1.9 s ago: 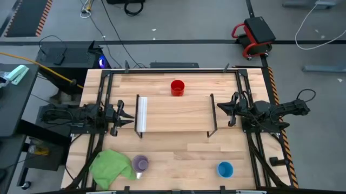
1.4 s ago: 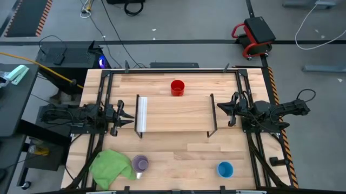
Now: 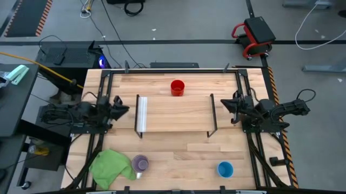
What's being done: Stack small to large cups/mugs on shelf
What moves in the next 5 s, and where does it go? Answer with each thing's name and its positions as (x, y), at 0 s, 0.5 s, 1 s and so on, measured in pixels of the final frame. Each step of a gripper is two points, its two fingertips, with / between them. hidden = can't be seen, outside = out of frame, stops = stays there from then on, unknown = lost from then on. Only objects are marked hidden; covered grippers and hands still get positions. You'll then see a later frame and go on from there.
robot's left gripper: (128, 106)/(128, 108) (109, 89)/(108, 90) (108, 86)/(106, 88) (99, 82)/(98, 84) (106, 79)/(106, 80) (109, 79)/(110, 80) (110, 79)/(111, 81) (113, 82)/(114, 83) (116, 85)/(116, 86) (117, 87)/(117, 88) (117, 88)/(118, 89)
robot's right gripper: (221, 100)/(221, 100) (255, 81)/(255, 80) (263, 77)/(263, 77) (261, 75)/(261, 75) (253, 73)/(253, 73) (242, 60)/(243, 59) (220, 42)/(223, 41) (196, 47)/(198, 47) (186, 61)/(188, 60) (181, 77)/(183, 76) (181, 81)/(183, 79)

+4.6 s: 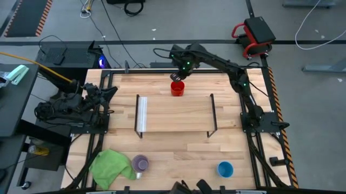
red mug: (177, 88) (177, 88) (177, 88) (177, 88) (177, 88) (176, 89) (177, 89) (178, 88) (181, 81) (189, 71) (190, 79)
robot's right gripper: (180, 79)/(182, 78) (181, 81)/(183, 79) (182, 84)/(184, 82) (180, 86)/(182, 85) (180, 86)/(182, 84) (179, 82)/(181, 81) (181, 82)/(182, 81) (181, 82)/(181, 82) (181, 76)/(181, 76) (196, 62)/(196, 62) (198, 71)/(198, 71)

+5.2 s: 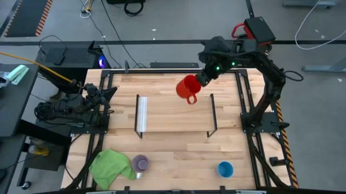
red mug: (189, 88) (193, 102) (200, 106) (202, 110) stops
robot's right gripper: (196, 81)/(196, 81) (198, 96)/(198, 96) (209, 98)/(209, 98) (209, 105)/(209, 105) (207, 107)/(207, 107) (207, 107)/(208, 106) (206, 106)/(209, 105) (209, 110)/(211, 108) (230, 121)/(232, 119) (248, 142)/(248, 141) (240, 160)/(241, 160)

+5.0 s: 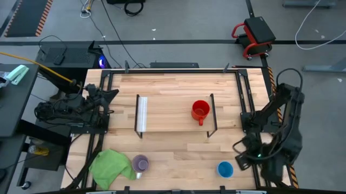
blue plastic cup: (225, 170) (225, 170) (225, 170) (225, 170) (224, 170) (217, 166) (209, 155) (200, 138) (191, 127) (183, 117) (177, 111)
robot's left gripper: (119, 90)/(119, 91) (120, 94)/(121, 95) (120, 94)/(121, 95) (120, 95)/(121, 95) (121, 95)/(121, 95) (121, 95)/(121, 95) (121, 95)/(121, 95) (121, 96)/(121, 96) (120, 94)/(120, 94) (128, 90)/(128, 90) (137, 90)/(137, 90)
robot's right gripper: (240, 160)/(241, 160) (234, 168)/(236, 167) (232, 167)/(235, 165) (230, 169)/(234, 167) (228, 167)/(230, 166) (223, 166)/(224, 166) (214, 151)/(214, 151) (203, 127)/(203, 127) (188, 106)/(189, 106) (182, 106)/(182, 106) (182, 104)/(182, 104)

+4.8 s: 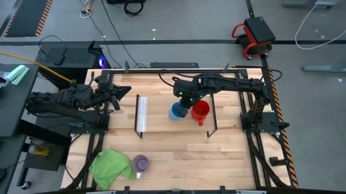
robot's left gripper: (132, 87)/(132, 87) (151, 101)/(151, 101) (162, 111)/(162, 111) (168, 113)/(168, 114) (169, 112)/(170, 113) (169, 113)/(170, 114) (168, 114)/(168, 114) (168, 114)/(168, 114) (167, 116)/(167, 116) (150, 114)/(150, 114) (138, 127)/(139, 127)
robot's right gripper: (182, 106)/(182, 106) (182, 103)/(182, 103) (182, 103)/(182, 103) (182, 104)/(182, 104) (181, 104)/(181, 104) (181, 105)/(182, 104) (181, 105)/(182, 103) (180, 103)/(181, 101) (187, 101)/(189, 99) (214, 106)/(216, 104) (230, 141)/(231, 140)

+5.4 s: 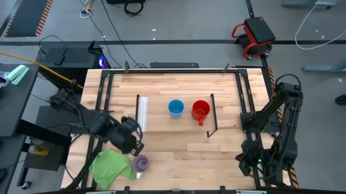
robot's left gripper: (135, 142)/(136, 143) (132, 159)/(133, 160) (134, 158)/(137, 159) (133, 157)/(136, 158) (126, 167)/(129, 168) (132, 163)/(136, 164) (144, 160)/(146, 161) (137, 172)/(137, 172) (124, 174)/(125, 175) (125, 180)/(126, 181) (135, 180)/(136, 181)
robot's right gripper: (236, 159)/(237, 157) (230, 169)/(231, 167) (227, 166)/(227, 165) (224, 165)/(224, 163) (225, 167)/(225, 165) (224, 168)/(224, 166) (225, 170)/(225, 168) (224, 169)/(224, 167) (216, 165)/(216, 164) (211, 163)/(211, 162) (211, 165)/(212, 164)

